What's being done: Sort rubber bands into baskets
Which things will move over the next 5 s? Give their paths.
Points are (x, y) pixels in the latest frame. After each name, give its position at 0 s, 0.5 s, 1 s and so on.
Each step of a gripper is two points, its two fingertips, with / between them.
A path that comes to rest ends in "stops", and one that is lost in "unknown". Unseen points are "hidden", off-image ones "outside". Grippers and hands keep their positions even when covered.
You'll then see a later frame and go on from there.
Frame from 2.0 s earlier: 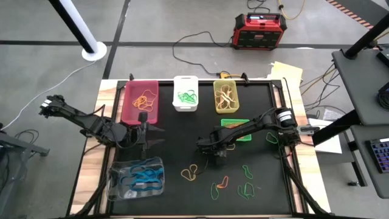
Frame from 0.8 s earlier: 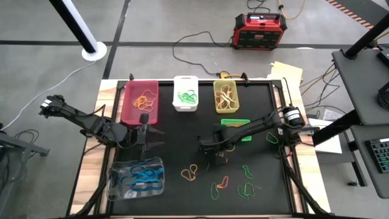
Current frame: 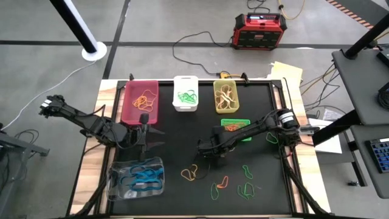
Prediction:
left gripper: (165, 133)/(165, 143) (165, 133)/(165, 143) (165, 133)/(165, 143) (167, 135)/(166, 145) (170, 137)/(169, 147) (171, 137)/(169, 147) (171, 137)/(170, 147) (171, 137)/(170, 147) (171, 136)/(170, 146) (170, 148)/(167, 156) (179, 159)/(175, 168)
right gripper: (222, 141)/(222, 150) (221, 141)/(221, 148) (221, 142)/(221, 145) (215, 140)/(215, 146) (221, 142)/(221, 147) (213, 135)/(213, 139) (206, 127)/(206, 130) (197, 117)/(197, 119) (184, 93)/(184, 97) (194, 96)/(194, 104) (209, 112)/(208, 120)

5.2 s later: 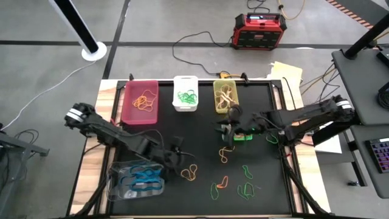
yellow rubber band: (190, 173) (190, 173) (190, 173) (189, 168) (178, 137) (159, 117) (145, 107) (144, 106) hidden hidden hidden
left gripper: (185, 164)/(181, 173) (191, 169)/(186, 176) (191, 171)/(187, 176) (187, 167)/(186, 168) (176, 133)/(175, 134) (160, 113)/(157, 116) (155, 102)/(151, 108) (166, 103)/(163, 112) (170, 107)/(169, 117) (171, 107)/(170, 116) (172, 106)/(172, 116)
right gripper: (216, 122)/(215, 130) (216, 126)/(214, 135) (216, 131)/(214, 140) (217, 133)/(215, 143) (218, 128)/(215, 137) (217, 127)/(214, 138) (216, 128)/(214, 139) (218, 135)/(217, 146) (227, 149)/(226, 157) (236, 159)/(236, 164) (245, 170)/(246, 172)

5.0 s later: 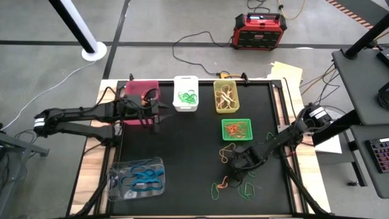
green rubber band: (249, 172) (228, 146) (206, 120) (184, 94) stops
left gripper: (172, 106)/(172, 116) (169, 103)/(169, 113) (167, 100)/(166, 110) (164, 97)/(162, 108) (164, 97)/(164, 107) (164, 97)/(165, 106) (164, 97)/(168, 104) (165, 96)/(169, 103) stops
right gripper: (245, 170)/(246, 172) (225, 143)/(225, 145) (205, 116)/(205, 118) (185, 89)/(185, 91) (190, 92)/(190, 97) (195, 95)/(195, 103) (217, 118)/(219, 127) (235, 143)/(238, 152) (239, 159)/(243, 166) (241, 179)/(247, 183) (243, 184)/(245, 186)

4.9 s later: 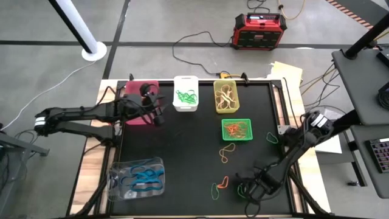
green rubber band: (246, 189) (240, 181) (232, 170) (218, 147) (207, 133) (203, 132) (200, 130) (198, 127) (193, 112) (192, 105) (190, 97)
left gripper: (167, 96)/(170, 104) (172, 103)/(173, 111) (179, 110)/(177, 119) (187, 119)/(184, 127) (193, 125)/(189, 132) (197, 127)/(195, 133) (199, 131)/(198, 133) (197, 128)/(196, 129) (192, 112)/(192, 114) (191, 105)/(190, 109) (189, 98)/(188, 104)
right gripper: (244, 186)/(246, 188) (239, 176)/(239, 178) (232, 165)/(231, 166) (218, 145)/(217, 146) (208, 131)/(207, 133) (203, 128)/(203, 130) (200, 125)/(200, 128) (201, 122)/(199, 129) (204, 118)/(200, 125) (206, 121)/(203, 128) (209, 125)/(206, 132)

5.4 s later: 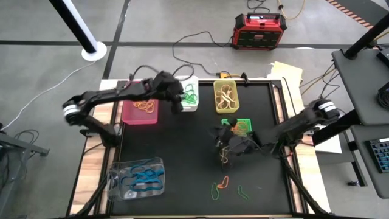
yellow rubber band: (226, 152) hidden hidden hidden hidden hidden hidden (183, 128) (183, 121) (162, 107) (146, 102)
left gripper: (188, 92)/(186, 100) (183, 100)/(183, 107) (181, 102)/(181, 108) (183, 104)/(183, 110) (183, 106)/(183, 111) (184, 112)/(183, 118) (185, 122)/(183, 129) (184, 124)/(182, 131) (179, 116)/(178, 120) (162, 103)/(161, 105) (152, 96)/(147, 100)
right gripper: (210, 127)/(208, 134) (219, 145)/(218, 154) (223, 148)/(224, 156) (224, 150)/(225, 156) (224, 151)/(225, 155) (214, 146)/(215, 148) (198, 137)/(197, 139) (189, 129)/(187, 132) (191, 122)/(188, 128) (193, 117)/(189, 125) (195, 117)/(190, 124)

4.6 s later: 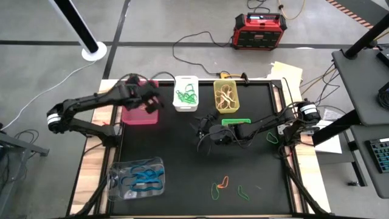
left gripper: (154, 99)/(153, 101) (151, 96)/(145, 100) (158, 96)/(153, 104) (168, 99)/(167, 110) (168, 100)/(166, 110) (168, 99)/(167, 109) (170, 97)/(170, 107) stops
right gripper: (194, 117)/(189, 124) (195, 118)/(190, 124) (212, 123)/(209, 131) (237, 133)/(238, 142) (251, 141)/(254, 149) (262, 141)/(266, 148) (266, 139)/(271, 145) (268, 138)/(273, 143) (269, 139)/(272, 141) (269, 139)/(271, 141) (267, 142)/(269, 144)

